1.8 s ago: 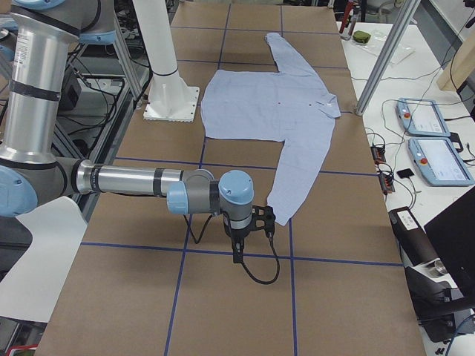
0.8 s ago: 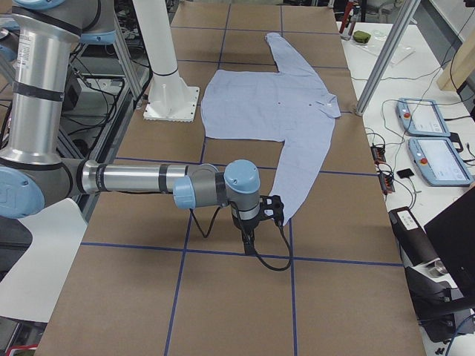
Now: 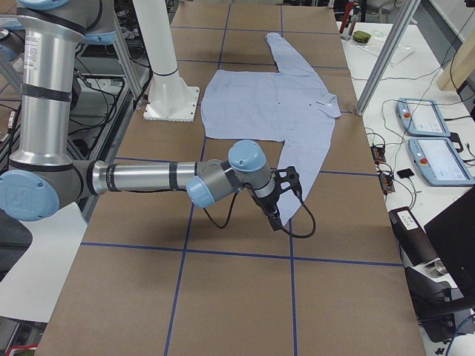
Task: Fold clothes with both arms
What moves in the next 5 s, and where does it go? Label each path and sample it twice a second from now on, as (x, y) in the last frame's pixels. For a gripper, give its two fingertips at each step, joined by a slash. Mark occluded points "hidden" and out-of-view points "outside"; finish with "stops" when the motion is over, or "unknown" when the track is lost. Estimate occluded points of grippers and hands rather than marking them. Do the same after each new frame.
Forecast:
light blue shirt: (276, 113) (276, 113) (276, 113) (276, 113) (276, 113) (276, 113) (275, 110) (274, 107) (273, 104) stops
robot's right gripper: (273, 203)/(279, 226) (276, 194)/(278, 215) (278, 199)/(277, 219) (275, 199)/(274, 218) (275, 203)/(274, 216) (275, 206)/(275, 207) (280, 186)/(280, 186) (299, 136)/(299, 137) (302, 97)/(302, 97) (293, 91)/(293, 92) (289, 83)/(289, 83)

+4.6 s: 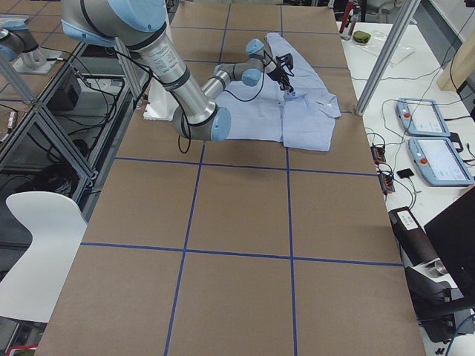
robot's left gripper: outside outside outside outside outside outside outside/(275, 3) (278, 5)/(272, 11) (276, 17)/(272, 22) (270, 27)/(267, 31) (269, 32)/(267, 36)
robot's right gripper: (292, 91)/(292, 91) (289, 82)/(289, 82) (286, 79)/(286, 79) (285, 69)/(284, 74) (289, 64)/(287, 74) (304, 75)/(303, 86) (306, 93)/(307, 108) (301, 127)/(308, 144) (293, 150)/(301, 170) (292, 151)/(301, 172) (290, 153)/(299, 174)

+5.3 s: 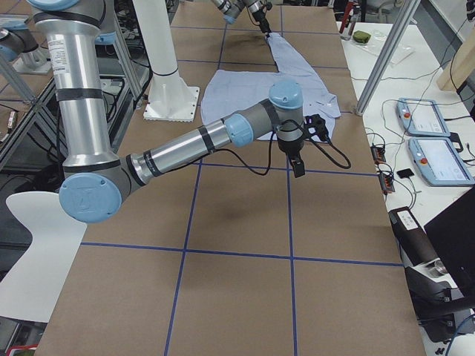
robot's left gripper: (270, 34)/(268, 38) (271, 37)/(269, 39) (266, 38)/(266, 38) (273, 41)/(273, 41) (283, 47)/(283, 47) (283, 68)/(283, 68) (279, 81)/(279, 81) (276, 89)/(276, 90) (273, 101)/(271, 103) (269, 97)/(263, 102) (261, 75)/(253, 80)
robot's right gripper: (289, 155)/(298, 176) (288, 156)/(297, 177) (288, 156)/(297, 176) (288, 156)/(297, 177) (288, 157)/(297, 177) (288, 157)/(297, 178) (288, 158)/(296, 179) (287, 158)/(296, 179) (287, 158)/(296, 179) (288, 155)/(295, 176) (272, 131)/(273, 150)

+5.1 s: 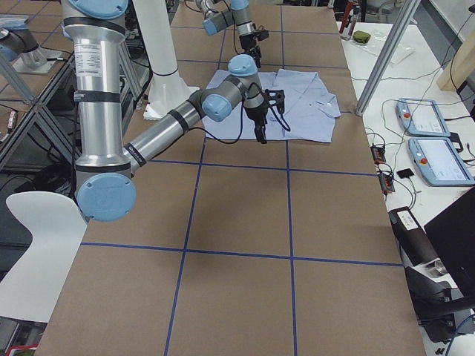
robot's left gripper: (259, 69)/(251, 74) (249, 49)/(243, 54) (235, 50)/(233, 55) (221, 64)/(221, 69) (221, 70)/(220, 73) stops
robot's right gripper: (265, 125)/(264, 143) (239, 112)/(235, 128) (232, 112)/(227, 127) (231, 112)/(227, 128) (231, 112)/(227, 128) (231, 112)/(227, 128) (231, 113)/(226, 128) (231, 114)/(226, 129) (230, 116)/(225, 132) (221, 116)/(215, 131) (213, 122)/(208, 134)

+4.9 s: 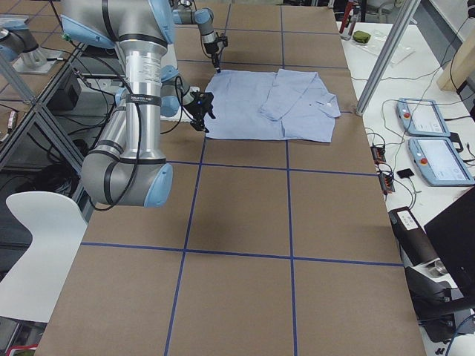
robot's left gripper: (219, 73)/(219, 74) (221, 73)/(221, 73) (221, 72)/(221, 73) (221, 72)/(221, 73) (221, 72)/(221, 72) (221, 72)/(221, 72) (221, 70)/(221, 70) (212, 50)/(212, 50) (211, 31)/(211, 31) (241, 46)/(241, 47) (261, 52)/(261, 52)
robot's right gripper: (214, 119)/(208, 132) (212, 125)/(208, 134) (212, 127)/(208, 136) (212, 130)/(209, 138) (212, 132)/(208, 139) (211, 132)/(210, 134) (214, 128)/(214, 128) (211, 109)/(211, 109) (208, 89)/(208, 89) (235, 86)/(235, 87) (261, 96)/(261, 97)

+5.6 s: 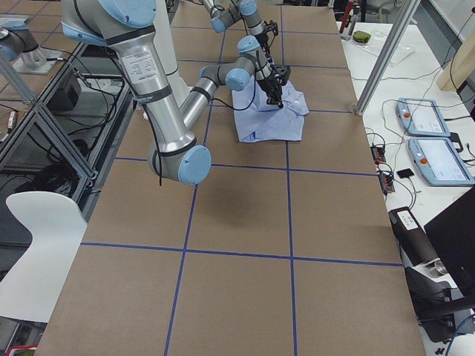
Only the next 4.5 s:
robot's left gripper: (271, 62)/(271, 63) (279, 67)/(279, 67) (280, 67)/(280, 67) (284, 62)/(284, 62) (287, 57)/(286, 58) (287, 58)/(287, 59) (288, 57)/(285, 63) (282, 51)/(277, 58) (256, 59)/(252, 65) (247, 66)/(245, 72)
robot's right gripper: (282, 107)/(282, 107) (294, 115)/(294, 115) (297, 117)/(297, 117) (304, 108)/(304, 109) (310, 103)/(310, 104) (310, 115)/(310, 115) (307, 116)/(306, 121) (309, 113)/(307, 129) (310, 118)/(309, 135) (311, 118)/(310, 135)

